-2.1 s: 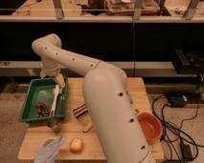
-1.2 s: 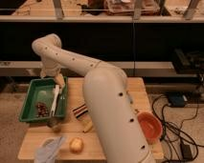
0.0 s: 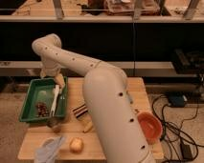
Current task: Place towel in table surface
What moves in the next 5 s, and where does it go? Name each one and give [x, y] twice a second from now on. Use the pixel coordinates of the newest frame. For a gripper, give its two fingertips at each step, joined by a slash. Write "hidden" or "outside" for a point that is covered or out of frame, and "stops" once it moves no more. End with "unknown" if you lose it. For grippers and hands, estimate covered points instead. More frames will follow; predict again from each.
robot's right gripper: [60, 87]/[42, 78] [60, 87]/[42, 78] [61, 90]/[42, 82] [64, 108]/[42, 99] [64, 112]/[42, 103] [63, 119]/[36, 114] [63, 123]/[35, 120] [70, 135]/[42, 132] [75, 143]/[48, 141] [70, 141]/[52, 140] [61, 139]/[56, 138]

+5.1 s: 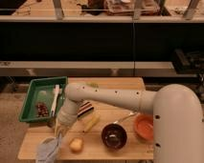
light blue towel: [49, 151] [53, 142] [57, 134] [64, 128] [72, 122] [97, 114] [111, 108] [111, 104] [111, 97] [111, 98] [110, 102]
robot's right gripper: [58, 137]/[56, 137] [53, 125]/[51, 125] [64, 115]/[63, 114] [64, 115]/[62, 115] [77, 108]/[76, 107] [104, 101]/[103, 100] [119, 98]/[118, 96] [119, 96]/[118, 95] [120, 86]/[119, 85] [118, 92]/[117, 91] [118, 99]/[114, 92]

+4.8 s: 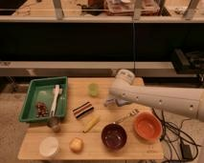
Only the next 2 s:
light blue towel: [111, 101] [108, 103] [108, 104] [110, 108] [111, 108]
robot's right gripper: [118, 95]/[116, 92] [118, 104]/[108, 91] [121, 106]/[109, 90] [121, 106]/[111, 89] [121, 106]/[111, 89]

